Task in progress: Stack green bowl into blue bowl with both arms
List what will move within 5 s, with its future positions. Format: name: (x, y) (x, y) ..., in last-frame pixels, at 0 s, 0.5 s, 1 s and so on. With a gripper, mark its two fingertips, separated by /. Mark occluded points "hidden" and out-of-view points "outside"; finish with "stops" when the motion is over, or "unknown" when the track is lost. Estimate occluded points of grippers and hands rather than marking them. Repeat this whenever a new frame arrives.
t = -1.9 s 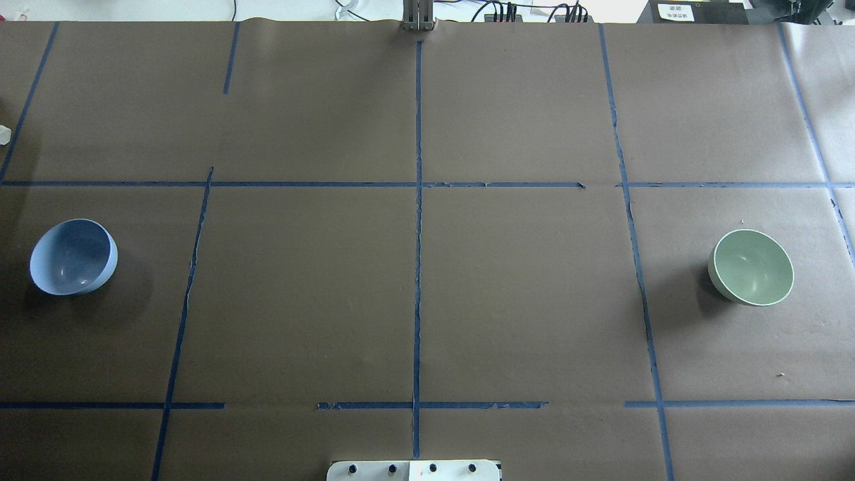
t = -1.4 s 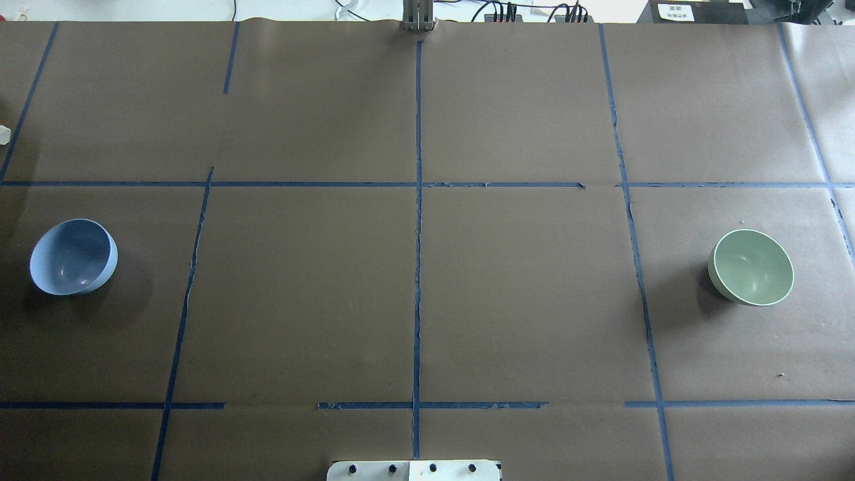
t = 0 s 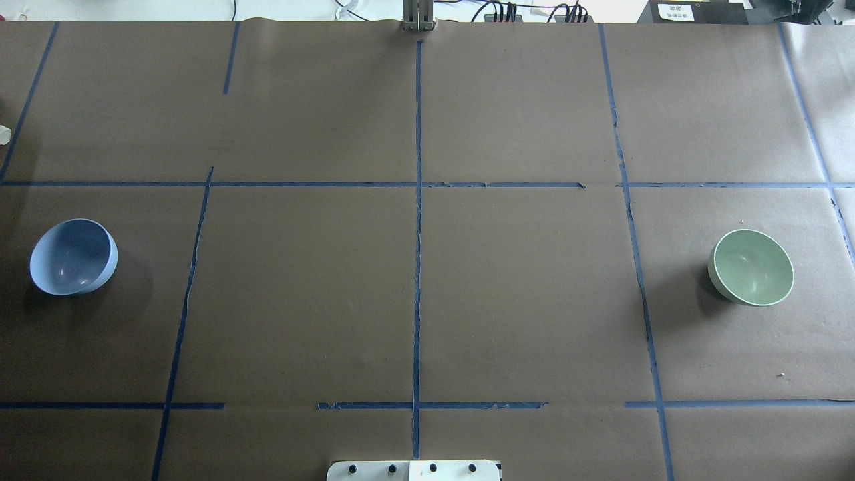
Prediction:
blue bowl: (73, 257) (73, 257) (75, 256) (101, 246) (200, 249) (302, 252) (403, 255) (411, 261) stops
robot's left gripper: outside (14, 234)/(62, 233) (36, 252)/(72, 252) (75, 248)/(78, 248) (182, 190)/(184, 189) (337, 235)/(339, 234) (373, 264)/(375, 264) (379, 275)/(383, 275) (338, 261)/(367, 257) (129, 194)/(184, 205) outside
robot's right gripper: outside outside outside outside outside outside outside outside outside outside (813, 226)/outside

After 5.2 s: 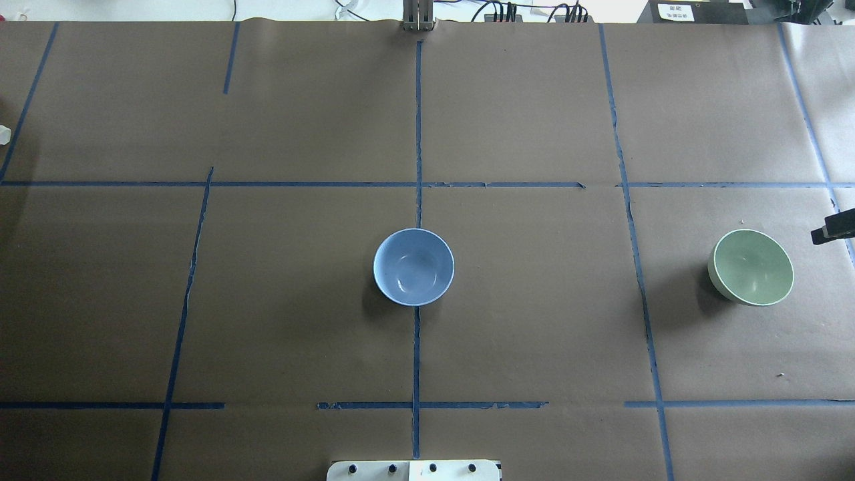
green bowl: (751, 267) (751, 267) (751, 267) (739, 262) (677, 238) (517, 209) (420, 239) (410, 256) (412, 263) stops
robot's right gripper: (813, 238)/outside (789, 261)/(836, 266) (758, 263)/(795, 267) (769, 274)/(777, 275) (712, 242)/(714, 243) (548, 226)/(550, 227) (450, 258)/(452, 259) (444, 274)/(446, 275) (446, 284)/(449, 285) (439, 254)/(470, 267) (577, 155)/(630, 164)

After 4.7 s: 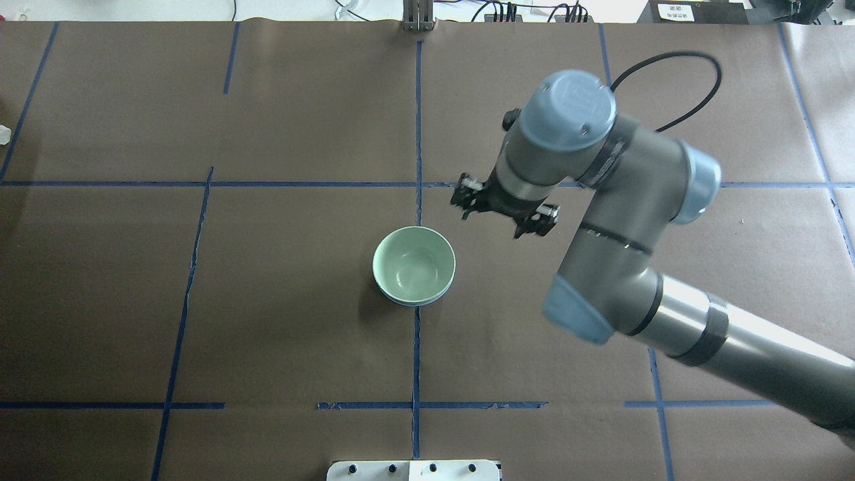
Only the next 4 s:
robot's right gripper: (466, 220)/(509, 235) (659, 132)/(713, 133) outside outside outside outside stops

